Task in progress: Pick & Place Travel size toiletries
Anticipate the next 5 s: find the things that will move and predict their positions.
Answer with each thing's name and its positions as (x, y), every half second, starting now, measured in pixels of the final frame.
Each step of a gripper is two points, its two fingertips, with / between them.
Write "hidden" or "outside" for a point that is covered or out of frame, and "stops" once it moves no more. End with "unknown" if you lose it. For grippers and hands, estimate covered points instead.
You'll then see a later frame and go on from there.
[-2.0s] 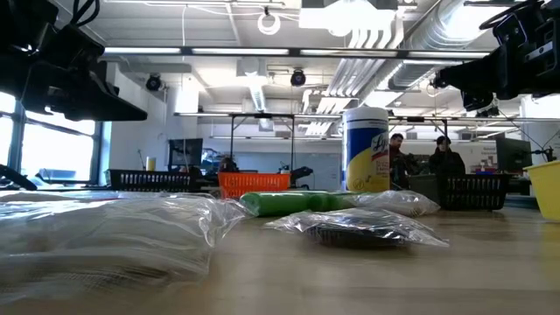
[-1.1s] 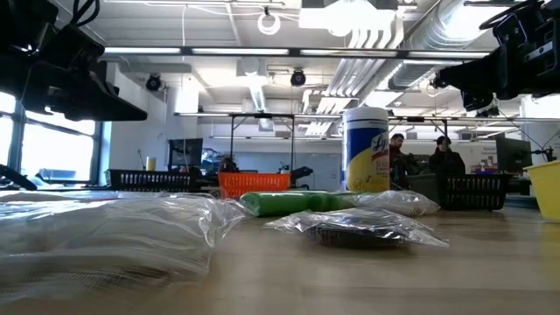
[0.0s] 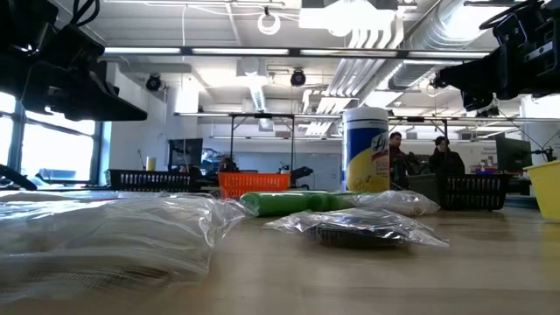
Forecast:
robot's left gripper: (144, 120)/(143, 120) (144, 119)/(143, 120) (144, 119)/(143, 120) (142, 119)/(142, 119) (142, 119)/(142, 119) (143, 116)/(143, 116) (144, 113)/(144, 113) (144, 113)/(144, 113) (145, 111)/(145, 110) (143, 106)/(143, 106) (146, 98)/(145, 97)
robot's right gripper: (439, 77)/(438, 78) (439, 77)/(438, 78) (438, 78)/(438, 78) (438, 77)/(438, 78) (447, 72)/(446, 73) (445, 72)/(445, 73) (440, 76)/(440, 76) (440, 76)/(440, 76) (440, 76)/(440, 76) (435, 78)/(435, 78) (425, 67)/(425, 68)

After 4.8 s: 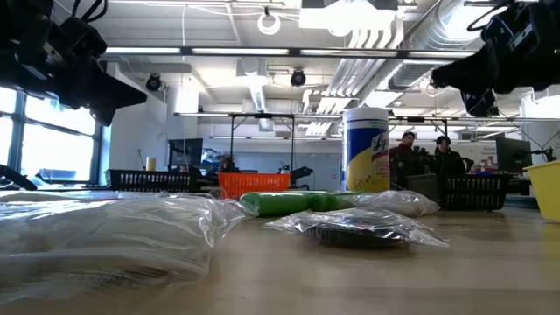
robot's left gripper: (145, 98)/(145, 97) (146, 98)/(145, 98) (145, 99)/(145, 99) (145, 100)/(145, 100) (144, 102)/(144, 101) (144, 104)/(144, 104) (142, 109)/(142, 108) (140, 115)/(140, 114) stops
robot's right gripper: (431, 74)/(431, 74) (410, 60)/(410, 60) (382, 49)/(382, 49) (374, 75)/(374, 75) (386, 116)/(386, 116) (385, 125)/(385, 125) (384, 124)/(384, 127) (385, 123)/(386, 135) (401, 199)/(398, 191) (404, 216)/(401, 202) (401, 212)/(400, 205)

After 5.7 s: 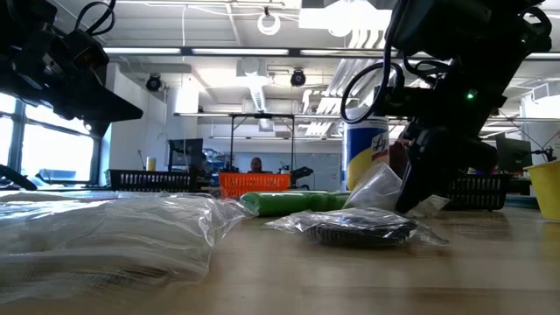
white toiletry in clear plastic bag: (391, 194) (385, 189) (375, 160) (361, 100) (354, 62) (353, 64) (364, 82) (376, 100) (400, 121) (424, 136) (436, 149)
robot's right gripper: (399, 209)/(399, 209) (391, 199)/(391, 199) (380, 145)/(380, 145) (375, 79)/(375, 79) (370, 48)/(370, 48) (362, 35)/(362, 36) (356, 25)/(356, 25) (373, 67)/(374, 67) (401, 107)/(401, 107) (430, 122)/(430, 122) (441, 138)/(441, 138)

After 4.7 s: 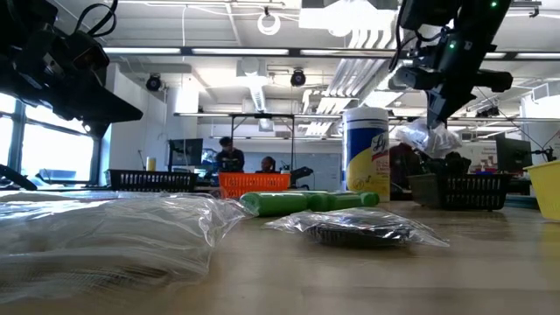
white toiletry in clear plastic bag: (429, 139) (440, 155) (447, 169) (449, 176) (452, 192) hidden hidden hidden hidden hidden hidden
robot's right gripper: (431, 125)/(431, 125) (442, 141)/(442, 141) (450, 155)/(450, 154) (449, 158)/(452, 157) (449, 152)/(459, 150) (398, 120)/(402, 122) (353, 66)/(354, 67) (356, 54)/(357, 56) (358, 51)/(359, 53) (359, 50)/(360, 52) (356, 47)/(356, 49)

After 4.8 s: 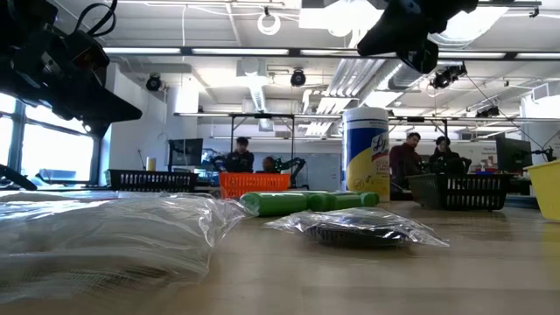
robot's right gripper: (359, 50)/(359, 52) (353, 43)/(354, 45) (353, 43)/(354, 45) (344, 24)/(344, 25) (332, 68)/(332, 68) (323, 121)/(323, 121) (325, 141)/(323, 141) (329, 149)/(319, 146) (343, 197)/(328, 189) (356, 205)/(339, 198) (355, 205)/(340, 199)

